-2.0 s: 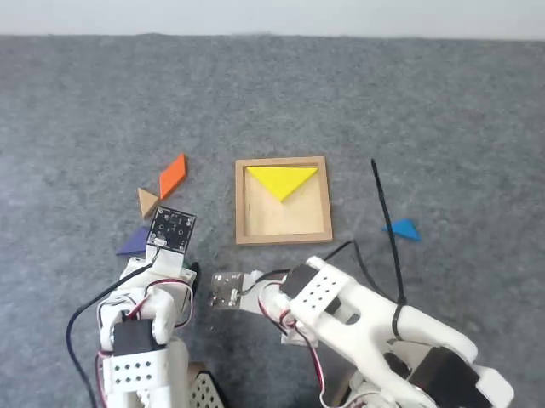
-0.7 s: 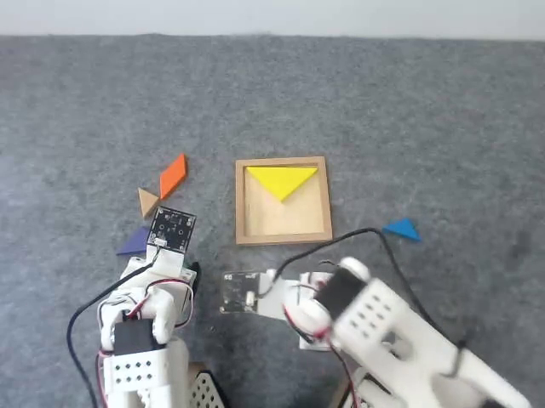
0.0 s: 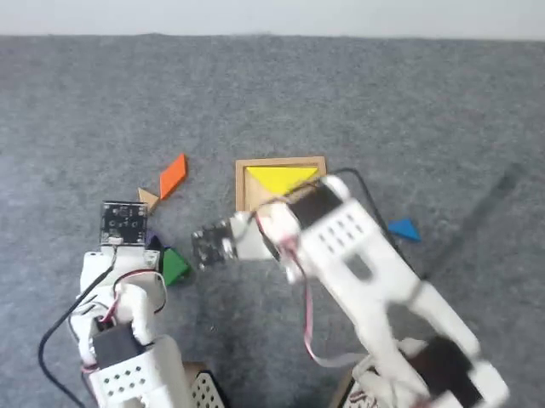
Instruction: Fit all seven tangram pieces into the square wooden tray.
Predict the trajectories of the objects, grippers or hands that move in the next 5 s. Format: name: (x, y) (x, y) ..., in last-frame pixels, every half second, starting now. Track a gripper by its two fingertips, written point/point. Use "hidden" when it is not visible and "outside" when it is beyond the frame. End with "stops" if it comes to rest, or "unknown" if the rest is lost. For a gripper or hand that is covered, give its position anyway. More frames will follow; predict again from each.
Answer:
red triangle: hidden (260, 212) (259, 198) (254, 197) (254, 199) (257, 201) (260, 204) (260, 207) (263, 207) (272, 207) (272, 207)
left gripper: (128, 243)/(156, 238) (116, 243)/(141, 239) (116, 243)/(141, 239) (116, 243)/(141, 239) (116, 244)/(139, 241) (116, 245)/(136, 243) (116, 246)/(133, 246) (116, 247)/(133, 247) (116, 247)/(133, 247) (114, 247)/(132, 247) (115, 247)/(136, 244)
right gripper: (294, 262)/(288, 241) (267, 221)/(257, 202) (265, 208)/(257, 189) (264, 208)/(259, 187) (259, 208)/(259, 188) (252, 209)/(257, 190) (246, 211)/(256, 191) (248, 220)/(254, 195) (249, 220)/(254, 195) (259, 209)/(267, 193) (311, 207)/(321, 198)

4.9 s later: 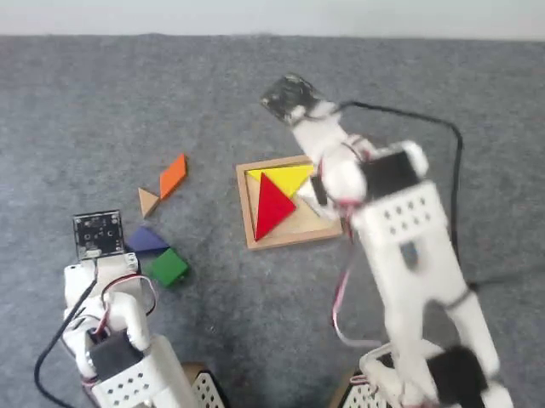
red triangle: (272, 207) (272, 207) (272, 207) (269, 209) (265, 213) (264, 214) (263, 207) (262, 203) (260, 202) (256, 212) (250, 233)
square wooden tray: (288, 201) (288, 201) (288, 201) (288, 201) (288, 201) (288, 201) (287, 201) (286, 201) (285, 201) (282, 212) (277, 232)
yellow triangle: (284, 178) (284, 178) (284, 178) (284, 178) (284, 178) (284, 178) (284, 176) (283, 177) (282, 177) (279, 186) (273, 205)
left gripper: (107, 250)/(127, 247) (147, 236)/(174, 233) (170, 219)/(204, 217) (164, 205)/(200, 205) (155, 204)/(189, 203) (155, 204)/(190, 203) (155, 205)/(190, 205) (155, 205)/(190, 205) (155, 205)/(190, 205) (158, 205)/(193, 205) (163, 206)/(197, 206)
right gripper: (313, 207)/(324, 197) (304, 210)/(312, 204) (295, 208)/(303, 203) (282, 203)/(290, 199) (274, 202)/(282, 197) (283, 224)/(290, 218) (271, 237)/(277, 231) (290, 222)/(297, 216) (305, 213)/(313, 208) (314, 215)/(322, 209) (328, 229)/(336, 223)

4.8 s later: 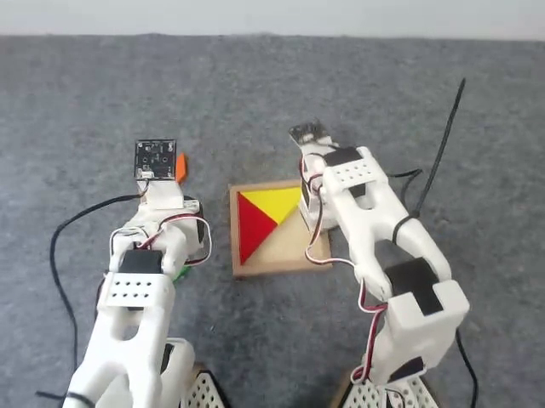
red triangle: (252, 227) (247, 241) (244, 252) stops
square wooden tray: (278, 227) (274, 239) (271, 249) stops
yellow triangle: (275, 201) (269, 212) (264, 222) stops
left gripper: (163, 206)/(197, 206) (163, 206)/(197, 206) (164, 206)/(197, 206) (165, 207)/(197, 207) (167, 208)/(198, 208) (172, 209)/(204, 211) (166, 211)/(197, 213) (140, 215)/(168, 218) (136, 187)/(163, 196) (145, 181)/(169, 191) (153, 175)/(175, 187)
right gripper: (317, 223)/(324, 218) (344, 238)/(352, 232) (371, 252)/(381, 244) (392, 256)/(406, 243) (390, 242)/(406, 229) (390, 237)/(406, 224) (385, 238)/(399, 227) (374, 235)/(387, 228) (370, 243)/(380, 239) stops

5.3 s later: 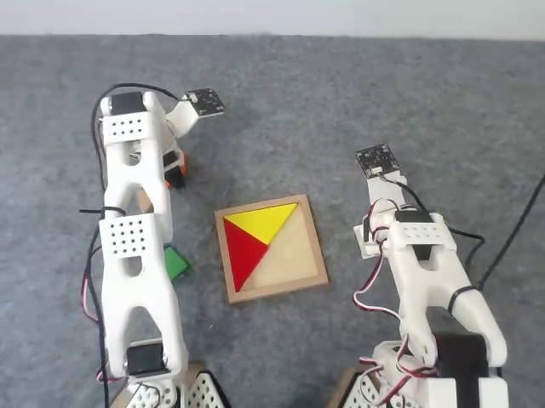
orange parallelogram: (174, 176) (165, 204) (163, 215) (213, 216) (264, 218) (298, 224) (302, 234) (301, 236) (305, 232) (309, 228) (311, 224)
small tan triangle: (146, 201) (135, 201) stops
left gripper: (158, 172)/(179, 184) (155, 200)/(175, 209) (154, 209)/(176, 213) (204, 210)/(226, 213) (254, 212)/(276, 213) (288, 217)/(310, 218) (292, 225)/(315, 227) (290, 226)/(313, 228) (289, 222)/(316, 224) (288, 218)/(318, 220) (209, 215)/(250, 217)

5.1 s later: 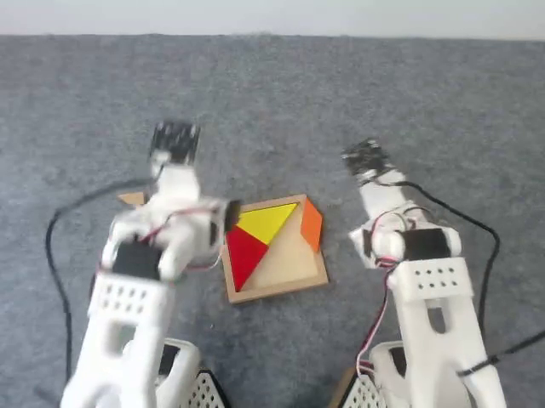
red triangle: (244, 252) (244, 252) (244, 252) (244, 252) (244, 252) (244, 252) (248, 259) (252, 262) stops
orange parallelogram: (311, 224) hidden (311, 226) (311, 227) (310, 228) (309, 231) (308, 229) (310, 227) (308, 236) (297, 249) (298, 248)
left gripper: (189, 214)/(233, 217) (172, 241)/(209, 247) stops
right gripper: (364, 244)/(373, 240) (295, 240)/(303, 234) (290, 236)/(297, 230) (296, 231)/(304, 226) (301, 228)/(308, 223) (297, 231)/(305, 226) (299, 226)/(306, 221) (299, 220)/(307, 215) (293, 229)/(301, 224) (282, 239)/(289, 234) (282, 245)/(290, 240)

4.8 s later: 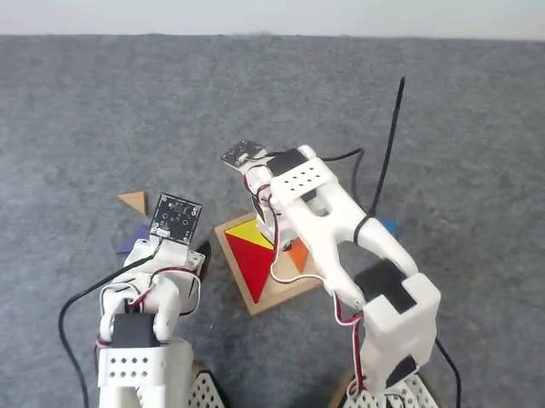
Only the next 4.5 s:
red triangle: (252, 262) (252, 262) (252, 262) (252, 262) (252, 262) (252, 262) (255, 260) (259, 258) (262, 255) (263, 255)
square wooden tray: (277, 253) (277, 253) (277, 253) (277, 253) (277, 253) (277, 253) (279, 251) (281, 247) (283, 244) (284, 243)
orange parallelogram: (297, 249) (300, 247) (303, 245) hidden hidden (301, 241) (302, 235) (304, 228) (305, 222) hidden
right gripper: (281, 245)/(289, 241) (284, 245)/(292, 240) (290, 241)/(298, 236) (298, 248)/(305, 242) (294, 261)/(301, 255) (285, 240)/(293, 234) (285, 228)/(292, 223) (286, 220)/(294, 215) (288, 212)/(295, 207) (297, 237)/(305, 231)

